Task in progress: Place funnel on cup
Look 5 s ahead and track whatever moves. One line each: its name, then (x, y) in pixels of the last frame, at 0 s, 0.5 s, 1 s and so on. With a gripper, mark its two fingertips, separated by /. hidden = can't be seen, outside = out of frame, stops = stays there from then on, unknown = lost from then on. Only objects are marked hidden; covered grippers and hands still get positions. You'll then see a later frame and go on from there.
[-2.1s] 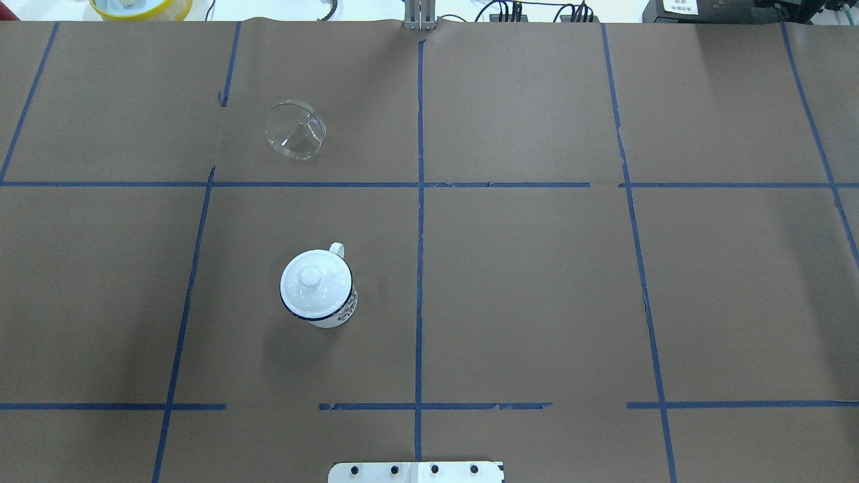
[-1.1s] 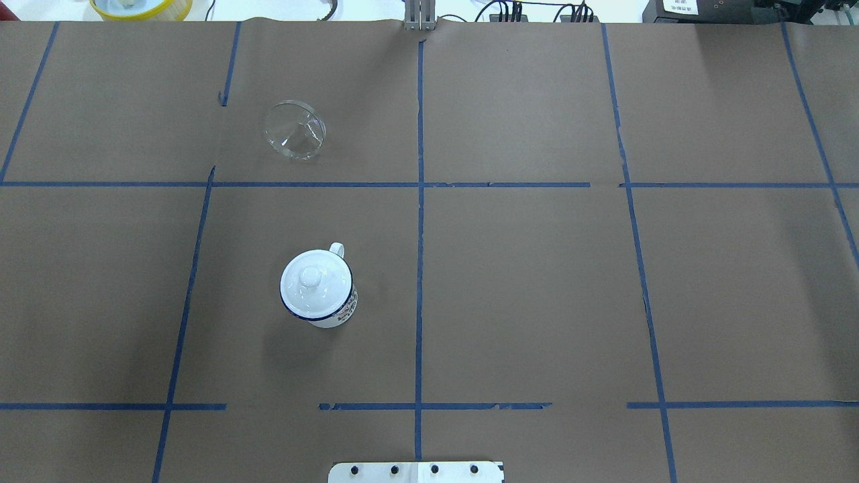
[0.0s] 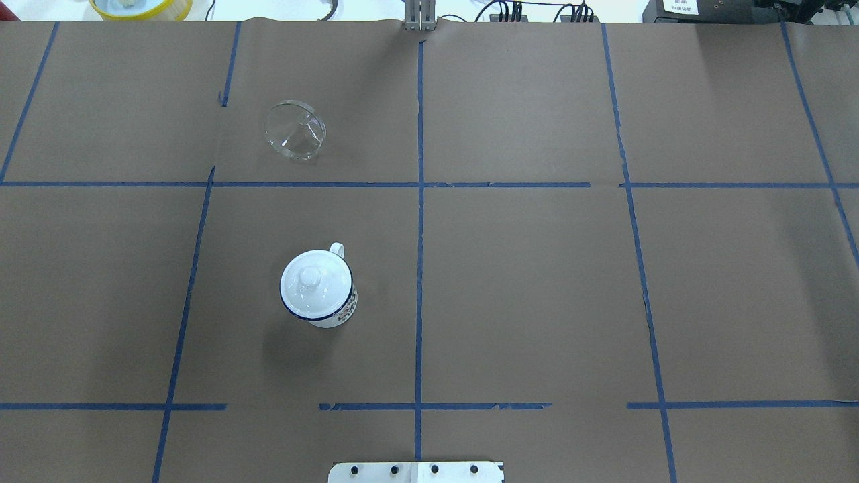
white round lid: (315, 283) (315, 283) (315, 283) (315, 283) (315, 283) (315, 283) (309, 279) (294, 271) (227, 255) (202, 256) (217, 261)
robot's left gripper: (32, 117)/(92, 123) (193, 189)/(253, 191) (253, 244)/(312, 244) (274, 268)/(330, 267) (283, 270)/(327, 269) (290, 270)/(324, 269) (298, 270)/(319, 270) (265, 234)/(288, 234) (198, 227)/(219, 231) (185, 244)/(204, 246) (199, 248)/(217, 250)

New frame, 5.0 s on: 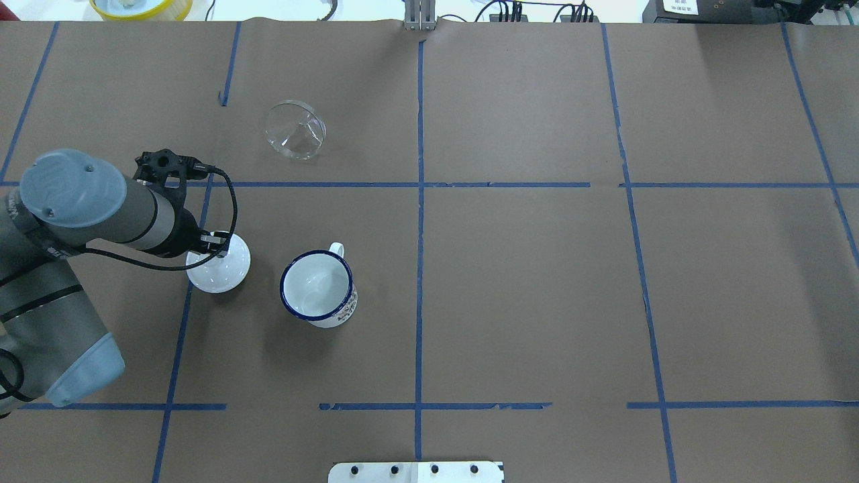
clear glass funnel: (295, 130) (295, 130) (295, 130) (295, 130) (295, 130) (295, 130) (287, 119) (269, 85) (235, 97) (261, 184) (292, 280)
robot's left gripper: (200, 248)/(219, 251) (206, 253)/(238, 258) (210, 210)/(261, 206) (263, 146)/(303, 114) (278, 138)/(309, 103) (286, 127)/(316, 93) (299, 99)/(304, 92) (284, 56)/(286, 52) (257, 61)/(261, 57) (302, 177)/(307, 174) (329, 260)/(334, 258)

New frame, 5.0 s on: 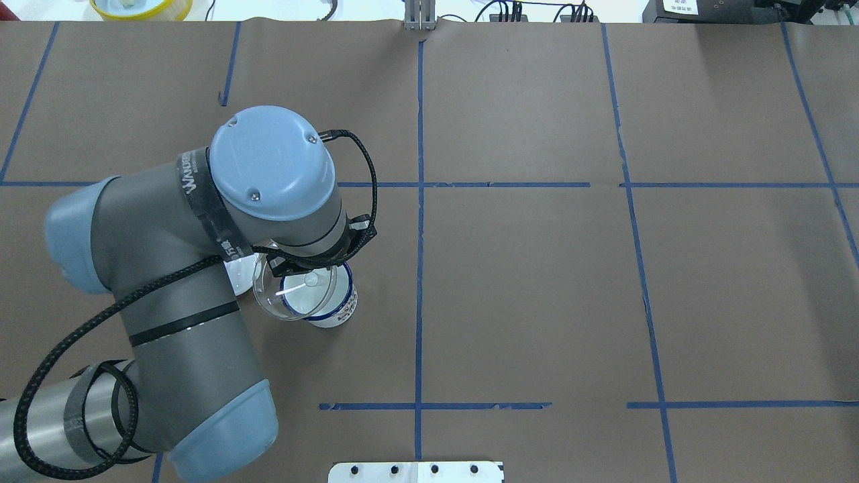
clear glass funnel: (294, 284) (294, 290) (313, 283) stops
robot's left gripper: (329, 261)/(334, 259) (326, 275)/(331, 273) (309, 275)/(342, 268) (267, 220)/(330, 215) (159, 136)/(223, 144) outside/(31, 130) outside outside outside outside outside

